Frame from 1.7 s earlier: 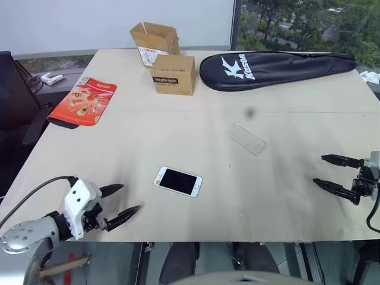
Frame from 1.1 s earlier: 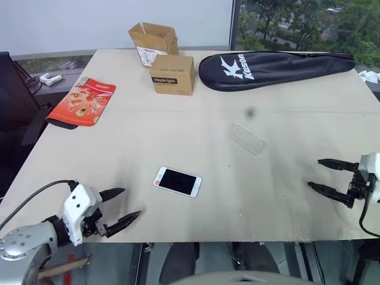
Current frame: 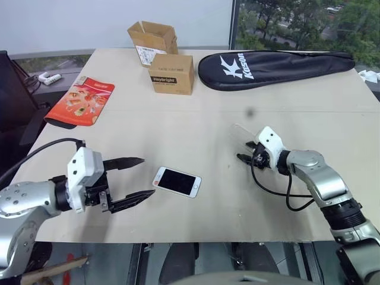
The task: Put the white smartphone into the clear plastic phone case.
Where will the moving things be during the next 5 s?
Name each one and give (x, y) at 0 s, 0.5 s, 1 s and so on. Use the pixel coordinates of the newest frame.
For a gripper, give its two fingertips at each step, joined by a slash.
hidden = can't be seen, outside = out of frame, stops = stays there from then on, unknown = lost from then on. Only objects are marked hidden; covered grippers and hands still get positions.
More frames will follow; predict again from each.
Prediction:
white smartphone: (178, 182) (178, 182) (178, 182) (178, 182) (178, 182) (178, 182) (177, 182) (177, 183) (178, 183) (192, 176) (214, 168)
clear plastic phone case: (247, 140) (251, 160) (255, 175) (257, 183) (258, 188) stops
left gripper: (145, 160)/(156, 190) (145, 157)/(156, 187) (146, 157)/(156, 187) (148, 162)/(157, 191) (149, 165)/(155, 194) (161, 165)/(161, 196) (175, 169)/(168, 197) (179, 172)/(170, 196) (181, 173)/(173, 194) (193, 165)/(188, 188) (214, 156)/(210, 181)
right gripper: (245, 143)/(236, 155) (251, 166)/(247, 173) (252, 177)/(252, 187) (247, 168)/(248, 193) (238, 160)/(237, 192) (236, 162)/(231, 193) (247, 165)/(241, 194) (250, 162)/(244, 192) (247, 158)/(241, 192) (248, 157)/(241, 190) (251, 154)/(243, 185)

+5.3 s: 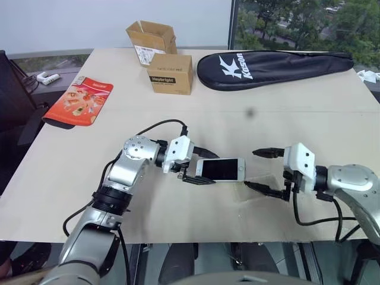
white smartphone: (220, 170) (221, 174) (223, 174) (223, 174) (233, 170) (268, 171) (268, 180) (268, 185) (268, 187) stops
left gripper: (220, 158)/(216, 182) (222, 162)/(217, 186) (224, 161)/(219, 186) (223, 161)/(218, 186) (220, 145)/(218, 179) (199, 161)/(198, 195) (200, 165)/(198, 201) (201, 168)/(199, 203) (207, 165)/(205, 200) (210, 164)/(209, 197) (213, 164)/(212, 198)
right gripper: (252, 152)/(243, 182) (240, 158)/(236, 191) (238, 159)/(235, 191) (237, 160)/(234, 188) (249, 158)/(245, 185) (281, 157)/(282, 184) (278, 164)/(283, 191) (277, 170)/(284, 196) (277, 171)/(286, 200) (276, 171)/(286, 201) (269, 170)/(275, 197)

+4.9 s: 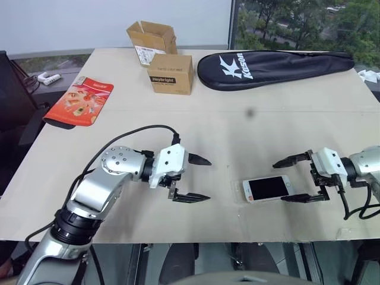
white smartphone: (268, 188) (268, 188) (268, 188) (268, 188) (268, 188) (268, 188) (265, 188) (257, 187) (252, 181) (250, 178) (250, 178)
clear plastic phone case: (257, 189) (257, 189) (257, 189) (257, 189) (257, 189) (257, 189) (255, 189) (252, 187) (250, 182) (248, 179) (248, 179)
left gripper: (212, 164)/(211, 198) (216, 164)/(214, 198) (217, 163)/(217, 196) (218, 162)/(220, 193) (221, 171)/(222, 191) (224, 181)/(224, 190) (225, 186)/(225, 189) (226, 185)/(225, 187) (226, 175)/(225, 178) (225, 170)/(224, 172) (223, 171)/(223, 173)
right gripper: (273, 166)/(280, 198) (252, 186)/(253, 189) (250, 182)/(251, 185) (256, 177)/(257, 180) (273, 181)/(273, 184) (289, 185)/(290, 187) (292, 191)/(292, 194) (279, 194)/(279, 197) (272, 192)/(272, 195) (275, 189)/(275, 191) (277, 180)/(277, 183)

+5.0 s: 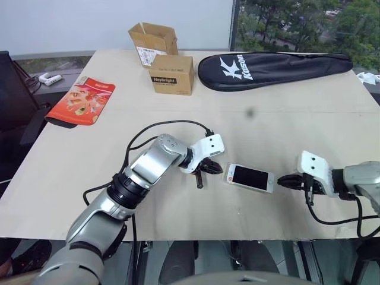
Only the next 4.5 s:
left gripper: (223, 171)/(223, 173) (223, 171)/(222, 173) (221, 170)/(220, 173) (227, 166)/(227, 168) (233, 169)/(232, 171) (233, 171)/(232, 174) stops
right gripper: (277, 180)/(277, 183) (268, 178)/(268, 180) (266, 176)/(266, 179) (265, 175)/(265, 178) (266, 180)/(266, 182) (266, 182)/(266, 184) (264, 181)/(265, 184) (263, 182)/(263, 185) (263, 184)/(263, 186) (265, 185)/(265, 188)

